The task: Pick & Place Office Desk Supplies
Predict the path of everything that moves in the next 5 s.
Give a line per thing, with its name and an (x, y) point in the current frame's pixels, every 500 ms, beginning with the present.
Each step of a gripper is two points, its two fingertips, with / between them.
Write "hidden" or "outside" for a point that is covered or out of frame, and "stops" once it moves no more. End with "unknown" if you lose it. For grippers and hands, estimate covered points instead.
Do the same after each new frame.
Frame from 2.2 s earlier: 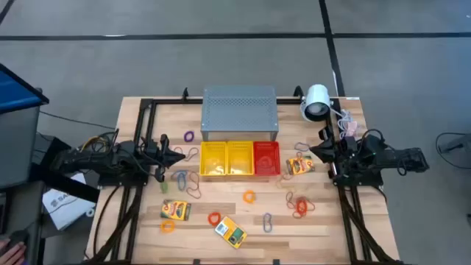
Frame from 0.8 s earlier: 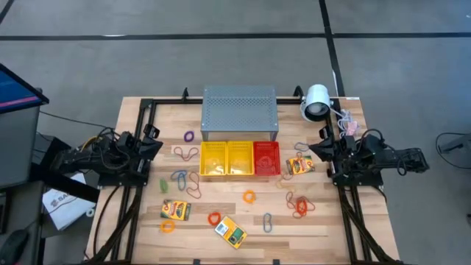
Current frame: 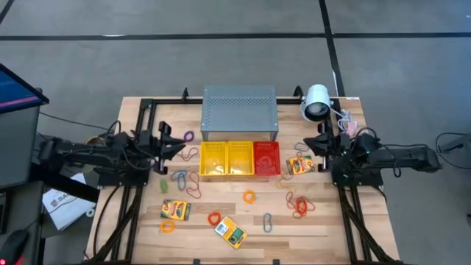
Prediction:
robot's left gripper: (187, 141)/(187, 145) (186, 137)/(185, 140) (177, 131)/(176, 135) (195, 141)/(195, 145) (203, 143)/(203, 146) stops
robot's right gripper: (303, 139)/(303, 139) (296, 136)/(296, 136) (292, 139)/(292, 139) (296, 135)/(296, 135) (275, 135)/(275, 135) (288, 139)/(288, 139) (300, 143)/(303, 137) (297, 146)/(302, 136) (295, 149)/(299, 141) (303, 151)/(307, 144) (299, 147)/(303, 141)

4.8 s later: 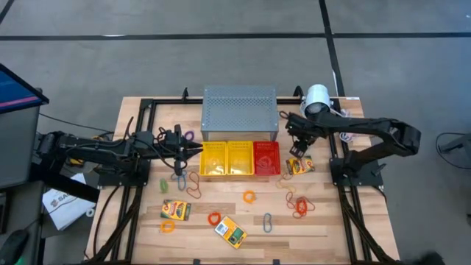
robot's right gripper: (299, 145)/(303, 139) (300, 149)/(304, 143) (299, 152)/(303, 145) (297, 156)/(299, 149) (300, 151)/(304, 145) (300, 151)/(303, 146) (299, 153)/(302, 149) (300, 151)/(301, 151) (300, 155)/(301, 155) (296, 163)/(297, 162) (306, 169)/(309, 161)

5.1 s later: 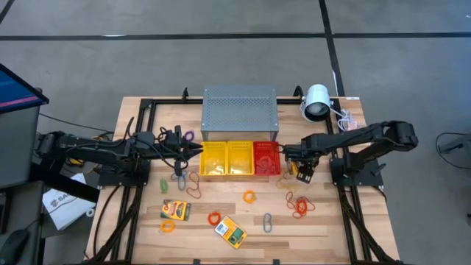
robot's right gripper: (306, 170)/(309, 162) (294, 174)/(296, 165) (293, 179)/(293, 171) (287, 186)/(287, 178) (283, 191)/(282, 182) (282, 192)/(282, 184) (283, 189)/(283, 185) (286, 186)/(286, 186) (281, 178)/(281, 178) (282, 179)/(282, 179) (284, 189)/(284, 189)

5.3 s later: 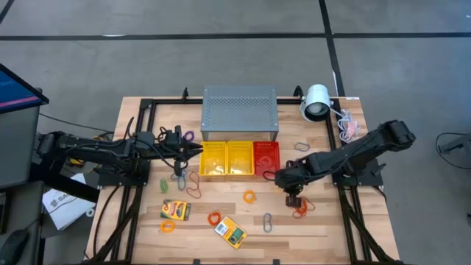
tan rubber band: hidden hidden (272, 187) (268, 180) (265, 161) (264, 155) (264, 160) stops
robot's right gripper: (285, 191)/(285, 191) (281, 191)/(281, 191) (271, 188)/(271, 188) (267, 179)/(267, 179) (262, 155)/(262, 155) (262, 155)/(262, 155) (266, 157)/(266, 157) (268, 156)/(268, 156) (266, 159)/(268, 152) (264, 157)/(265, 148) (300, 142)/(304, 135)

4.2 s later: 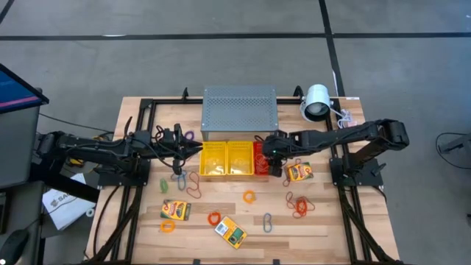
robot's right gripper: (266, 160)/(267, 151) (275, 149)/(278, 141) (307, 137)/(311, 131) (313, 128)/(319, 124) (311, 134)/(317, 132) (306, 140)/(312, 138) (305, 147)/(310, 145) (306, 146)/(312, 143) (307, 145)/(313, 143) (306, 148)/(312, 146) (306, 149)/(309, 147)

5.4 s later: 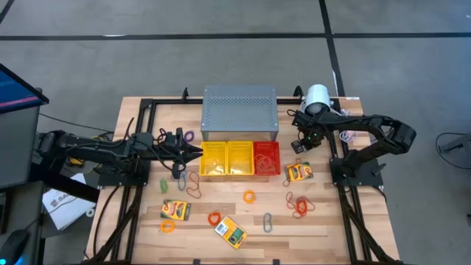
blue rubber band: hidden hidden (299, 140) (283, 138) (261, 149) (249, 145) (243, 146) (242, 141) (235, 140) (225, 145) (227, 148)
robot's left gripper: (203, 150)/(203, 154) (203, 150)/(203, 154) (203, 150)/(203, 154) (203, 149)/(203, 152) (207, 149)/(207, 152) (218, 150)/(218, 152) (228, 149)/(228, 156) (229, 143)/(231, 151) stops
robot's right gripper: (307, 148)/(307, 148) (306, 143)/(306, 143) (301, 137)/(301, 137) (287, 131)/(287, 131) (261, 140)/(261, 140) (250, 136)/(250, 136) (245, 137)/(245, 137) (245, 132)/(245, 132) (235, 132)/(235, 132) (227, 138)/(227, 138) (227, 141)/(227, 141)

